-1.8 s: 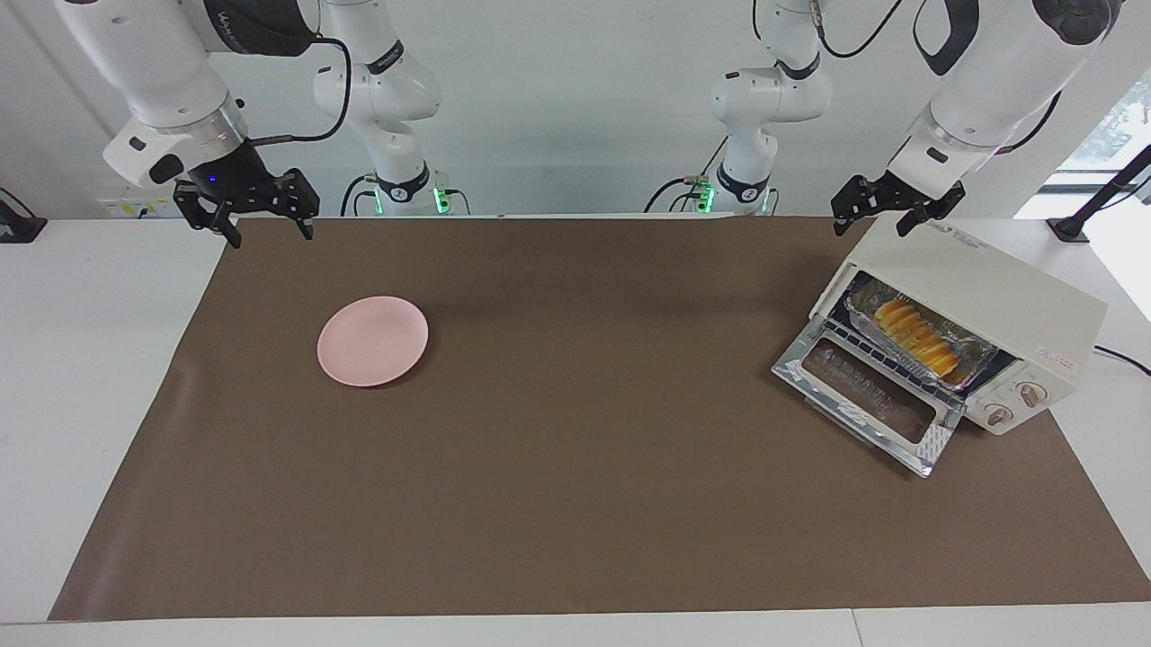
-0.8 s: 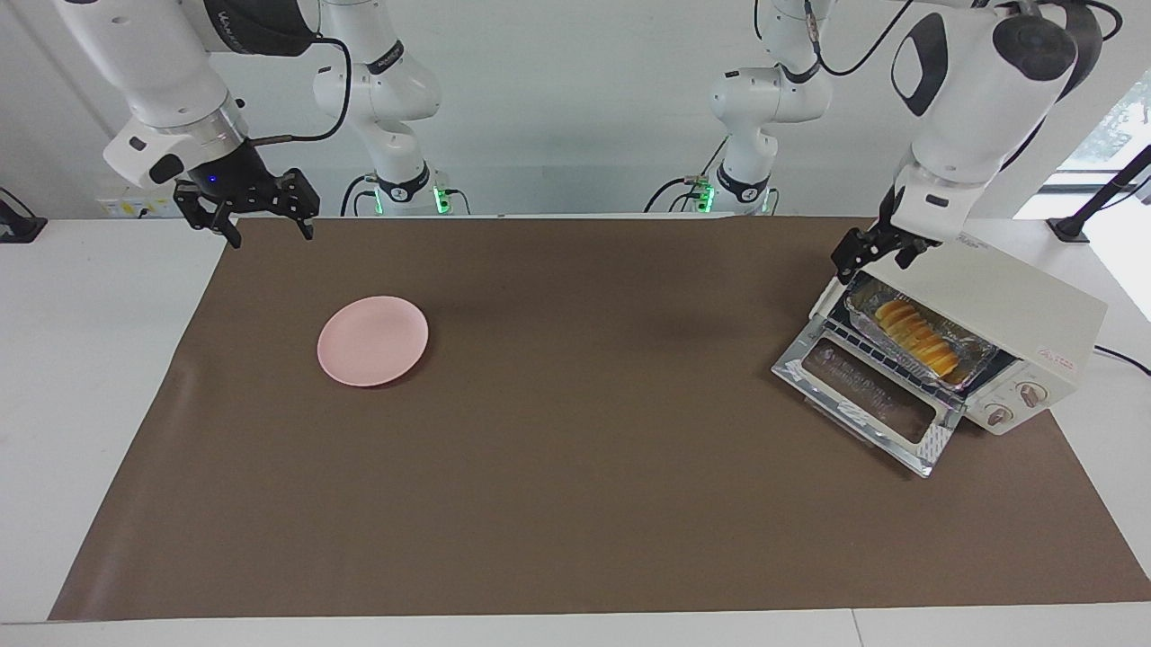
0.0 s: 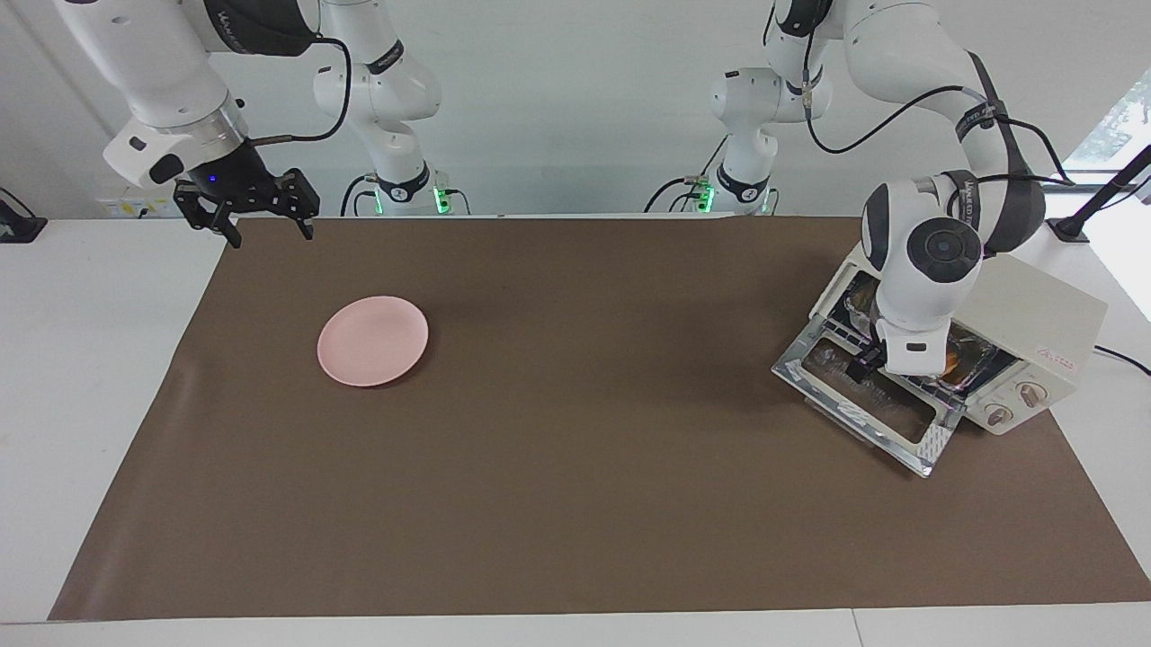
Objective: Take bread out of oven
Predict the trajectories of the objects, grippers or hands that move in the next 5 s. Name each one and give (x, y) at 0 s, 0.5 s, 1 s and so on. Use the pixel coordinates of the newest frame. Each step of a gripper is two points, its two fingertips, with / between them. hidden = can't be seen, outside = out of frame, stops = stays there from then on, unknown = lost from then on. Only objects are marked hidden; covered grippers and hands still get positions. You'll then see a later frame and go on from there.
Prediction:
foil tray: (919, 336) (919, 336) (919, 339) (919, 344) (894, 364) (778, 372) (649, 370) stops
golden bread loaf: (915, 336) (915, 336) (914, 341) (914, 349) (889, 370) (771, 379) (641, 380) stops
robot's left gripper: (868, 377)/(907, 342) (854, 369)/(893, 336) (858, 363)/(880, 346) (866, 353)/(869, 351) (862, 366)/(862, 366) (690, 365)/(690, 365) (604, 358)/(605, 358) (623, 362)/(661, 355) (815, 303)/(867, 286) (855, 236)/(910, 226) (855, 243)/(911, 236)
robot's right gripper: (240, 242)/(306, 235) (240, 242)/(306, 235) (240, 242)/(306, 235) (240, 242)/(306, 235) (240, 242)/(306, 235) (240, 242)/(306, 235) (239, 241)/(306, 234) (240, 241)/(307, 234) (293, 252)/(359, 243) (455, 310)/(514, 306) (555, 367)/(607, 370)

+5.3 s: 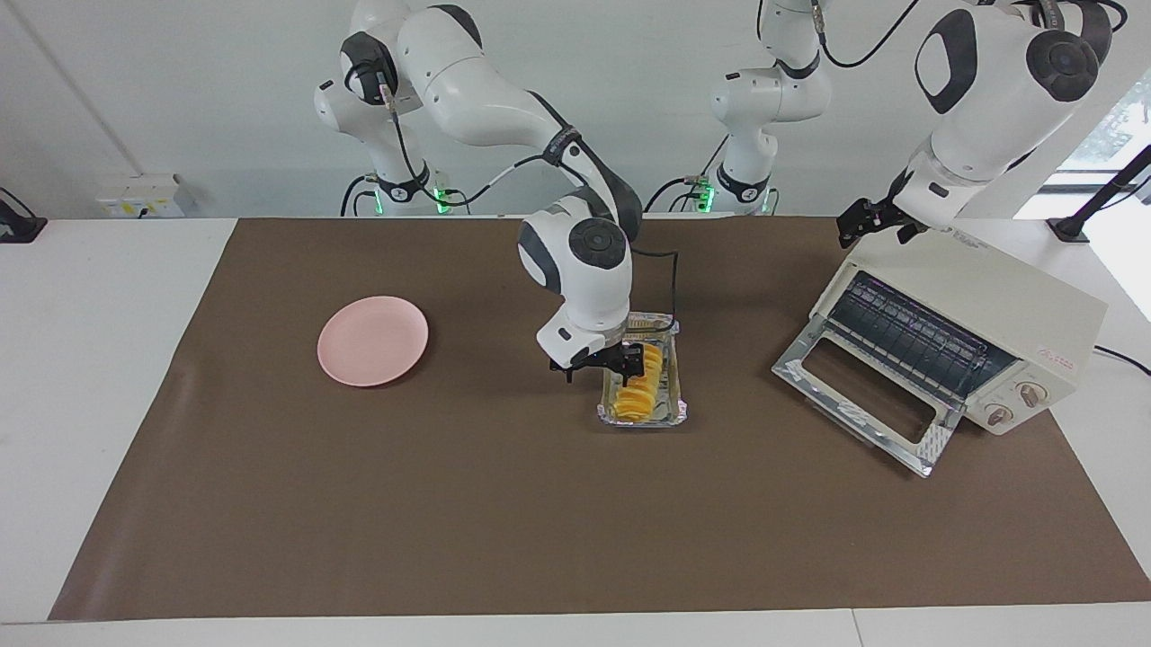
foil tray: (640, 370) (640, 370) (635, 370) (619, 375) (550, 399) (457, 432) (400, 453) (387, 459) (379, 460) stops
golden bread loaf: (638, 381) (638, 381) (633, 381) (615, 387) (549, 412) (459, 445) (404, 464) (391, 471) stops
robot's right gripper: (570, 380)/(621, 384) (568, 387)/(614, 390) (588, 391)/(598, 392) (590, 393)/(590, 393) (509, 422)/(510, 422) (394, 457)/(395, 457) (362, 482)/(363, 482) (346, 485)/(347, 485) (340, 486)/(344, 486) (311, 488)/(358, 483) (345, 465)/(404, 458)

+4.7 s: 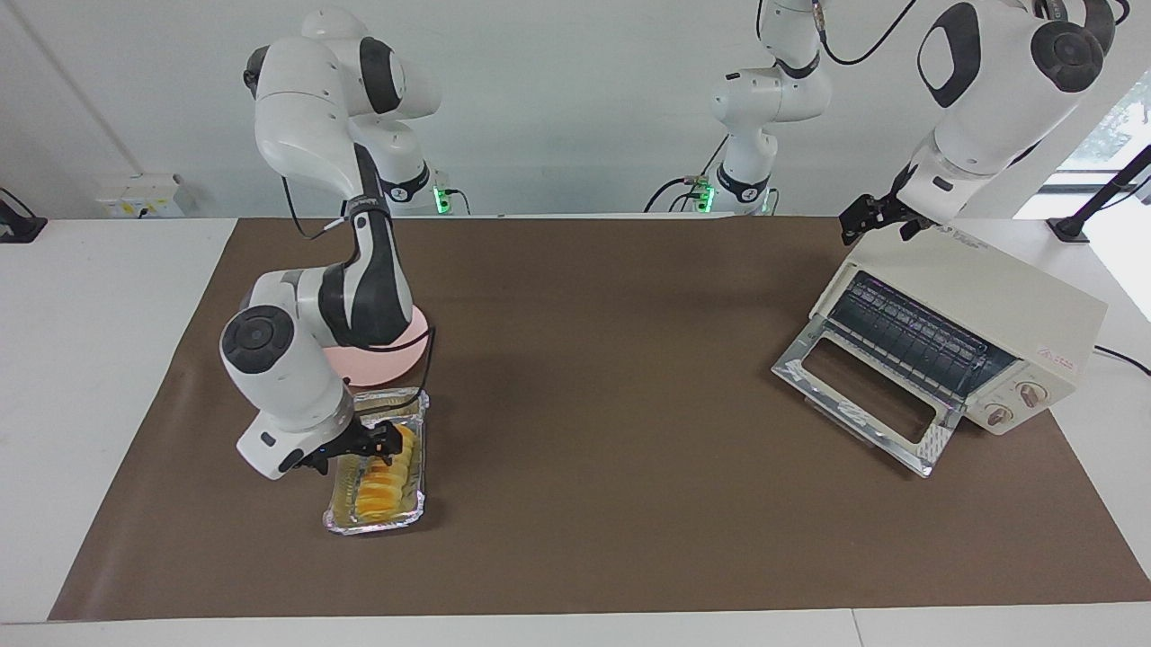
golden bread loaf: (383, 473) (383, 473) (383, 473) (383, 471) (377, 462) (367, 428) (358, 370) (366, 340) (377, 333) (388, 339) (392, 341)
robot's right gripper: (325, 469)/(384, 462) (350, 471)/(407, 464) (354, 471)/(408, 465) (376, 474)/(388, 473) (374, 468)/(379, 467) (362, 436)/(367, 436) (351, 356)/(356, 356) (368, 333)/(373, 333) (376, 334)/(380, 333) (361, 333)/(394, 330) (337, 323)/(389, 319)

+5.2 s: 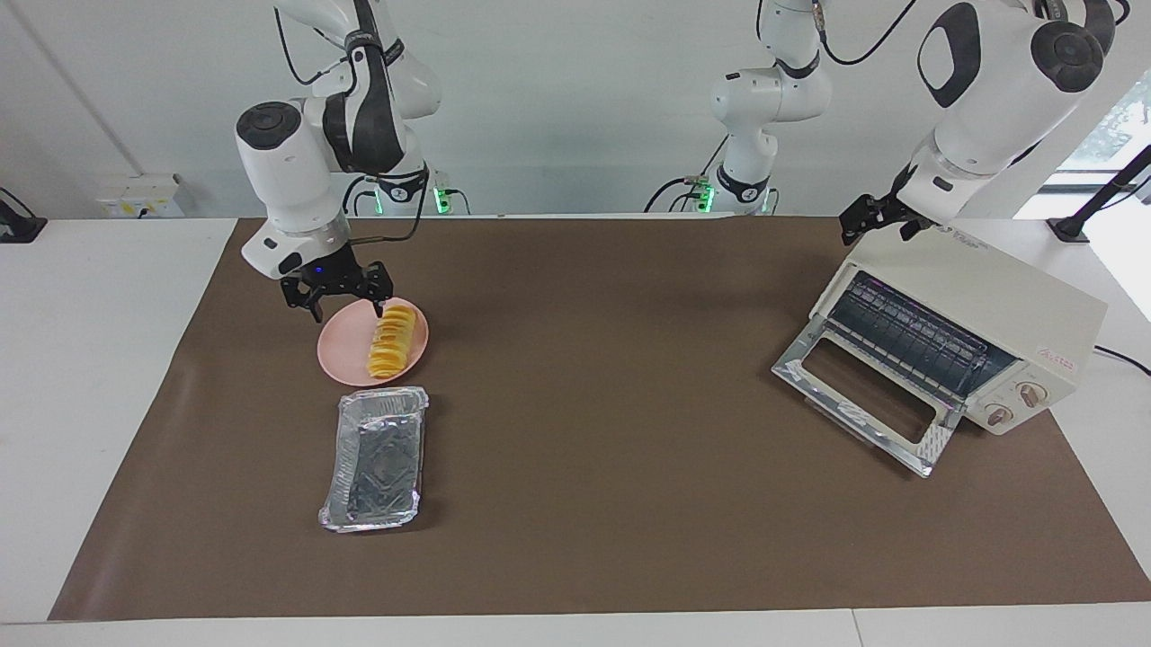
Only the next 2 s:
robot's right gripper: (322, 319)/(377, 314) (282, 288)/(345, 281) (255, 228)/(321, 223) (229, 218)/(297, 213) unknown

